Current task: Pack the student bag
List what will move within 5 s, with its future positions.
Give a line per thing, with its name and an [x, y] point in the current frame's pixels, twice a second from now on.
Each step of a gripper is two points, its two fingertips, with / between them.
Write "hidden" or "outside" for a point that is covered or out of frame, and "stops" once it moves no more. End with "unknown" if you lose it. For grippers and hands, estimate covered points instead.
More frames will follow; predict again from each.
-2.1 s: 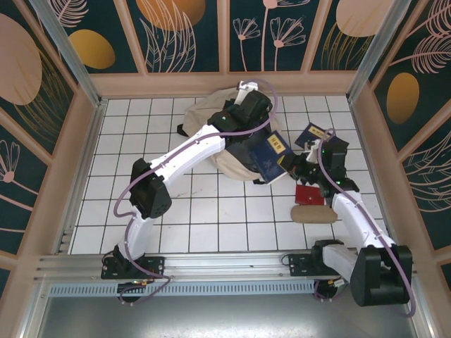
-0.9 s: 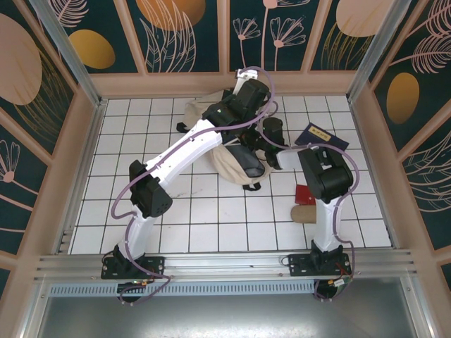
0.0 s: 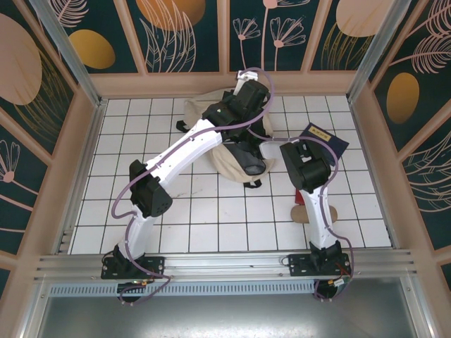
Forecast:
beige backpack: [230, 133] [230, 134] [232, 138] [222, 145] stops
dark blue book with yellow label: [221, 129] [222, 130] [223, 134] [209, 138] hidden hidden hidden hidden hidden hidden hidden
dark blue book with yellow label: [322, 144] [322, 144] [322, 144] [322, 144] [321, 144] [306, 147] [286, 154] [284, 157] [277, 162] [270, 166] [270, 166]
robot's left gripper: [235, 94]/[237, 94] [231, 93]/[232, 94] [215, 102]/[216, 103] [191, 107]/[193, 107] [193, 125]/[219, 131] [202, 125]/[228, 130] [222, 129]/[244, 129] [252, 137]/[272, 137] [250, 138]/[272, 138] [248, 138]/[268, 138] [266, 164]/[274, 164]
robot's right gripper: [219, 118]/[223, 126] [230, 131]/[236, 142] [263, 138]/[272, 146] [322, 136]/[330, 147] [339, 139]/[350, 150] [331, 146]/[335, 150] [301, 162]/[309, 170] [297, 147]/[309, 154] [291, 164]/[297, 167] [279, 165]/[287, 168] [281, 170]/[286, 171]

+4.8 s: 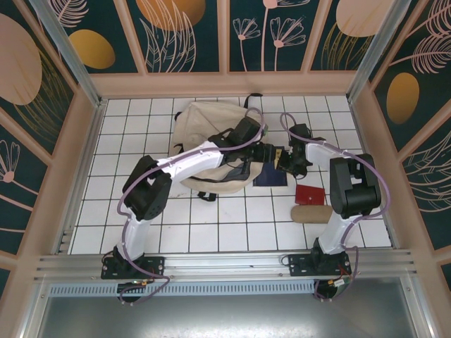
dark blue book with yellow label: [270, 166] [270, 166] [268, 165] [267, 164] [275, 156] [276, 127] [256, 122] [249, 120] [243, 112] [238, 101] [235, 100]
robot's left gripper: [262, 153]/[272, 154] [256, 174]/[263, 175] [252, 172]/[261, 172] [251, 172]/[260, 171] [249, 168]/[260, 167] [238, 135]/[256, 130] [236, 124]/[249, 117] [242, 120]/[249, 115] [238, 113]/[239, 112] [231, 99]/[232, 98] [229, 98]/[229, 96]
robot's right gripper: [281, 169]/[287, 171] [281, 169]/[286, 171] [278, 169]/[283, 171] [271, 163]/[275, 165] [283, 163]/[283, 163] [285, 132]/[285, 132] [268, 126]/[268, 126] [261, 125]/[261, 125] [270, 119]/[277, 126] [250, 117]/[251, 131] [244, 108]/[242, 116]

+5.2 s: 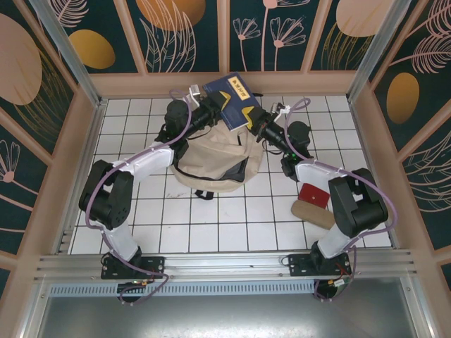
dark blue book with yellow label: [234, 101] [264, 112] [278, 127] [278, 129] [277, 132] [279, 135] [274, 144] [255, 155] [239, 154] [227, 148] [223, 144]
robot's left gripper: [228, 100]/[228, 95] [206, 126]/[218, 117] [202, 155]/[221, 156] [199, 165]/[218, 171] [210, 161]/[227, 171] [217, 161]/[217, 161] [237, 99]/[238, 99] [241, 103]/[241, 103] stops
robot's right gripper: [244, 110]/[243, 111] [270, 118]/[270, 120] [282, 131]/[282, 133] [282, 133]/[283, 135] [281, 135]/[282, 137] [284, 137]/[285, 138] [280, 148]/[281, 149] [256, 160]/[257, 161] [249, 161]/[250, 162] [237, 149]/[238, 150] [219, 133]/[219, 134]

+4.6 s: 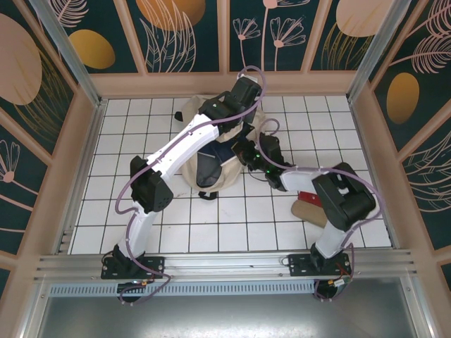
beige backpack: [221, 139] [221, 138] [222, 138] [223, 138] [223, 142] [223, 144] [228, 141] [237, 136] stops
dark blue book with yellow label: [225, 146] [223, 143] [221, 140] [218, 137] hidden hidden hidden hidden hidden hidden hidden
robot's left gripper: [243, 103]/[243, 103] [241, 102]/[241, 102] [238, 101]/[238, 101] [239, 102]/[239, 102] [214, 110]/[239, 113] [182, 121]/[207, 119] [170, 134]/[192, 129] [183, 137]/[201, 132] [206, 165]/[212, 162] [208, 173]/[209, 172] [208, 174]/[209, 173]
robot's right gripper: [233, 147]/[234, 148] [218, 130]/[218, 131] [218, 127]/[221, 137] [224, 133]/[227, 146] [262, 143]/[269, 156] [264, 143]/[276, 154] [272, 151]/[273, 152] [278, 115]/[288, 121] [224, 152]/[232, 155] [214, 163]/[220, 164] [213, 161]/[216, 161]

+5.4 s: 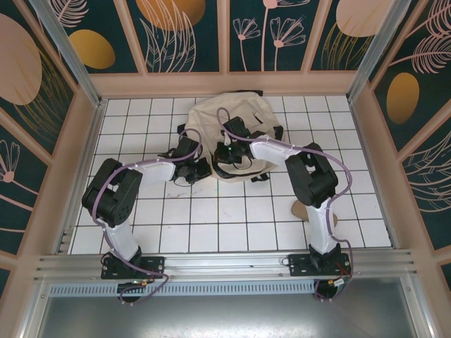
beige backpack: [235, 136] [236, 136] [237, 136] [237, 136] [236, 135] [229, 133] [225, 133] stops
robot's left gripper: [208, 173]/[209, 173] [196, 145]/[205, 141] [204, 141]/[212, 136] [207, 138]/[207, 138] [203, 133]/[203, 133] [189, 127]/[189, 127] [166, 133]/[178, 122] [195, 160]/[204, 148] [205, 160]/[210, 150] [203, 163]/[207, 154] [202, 156]/[202, 156]
robot's right gripper: [217, 159]/[217, 159] [217, 152]/[217, 152] [215, 155]/[215, 155] [215, 157]/[215, 157] [228, 161]/[228, 161] [244, 162]/[244, 162] [229, 163]/[229, 163] [221, 162]/[221, 162] [224, 161]/[224, 161] [225, 160]/[225, 160] [235, 155]/[235, 155]

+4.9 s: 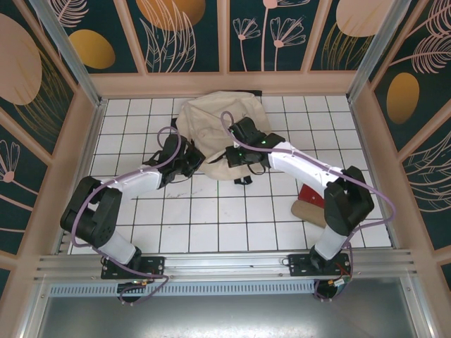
beige backpack: [223, 134] [220, 134] [216, 136] [212, 140] [210, 140] [208, 141] [208, 141] [207, 141] [202, 143] stops
robot's left gripper: [203, 158]/[203, 158] [196, 150]/[196, 150] [178, 149]/[178, 149] [162, 156]/[174, 143] [177, 170]/[185, 155] [182, 168]/[186, 159] [183, 167]/[183, 167] [182, 166]/[182, 166] [178, 168]/[178, 168] [169, 171]/[169, 171] [170, 173]/[170, 172]
robot's right gripper: [232, 157]/[232, 157] [253, 150]/[253, 150] [254, 151]/[254, 151] [216, 161]/[216, 161] [203, 159]/[204, 159] [208, 169]/[209, 169] [229, 166]/[229, 166] [240, 154]/[240, 154] [246, 154]/[246, 154] [252, 157]/[253, 157] [225, 156]/[234, 158]

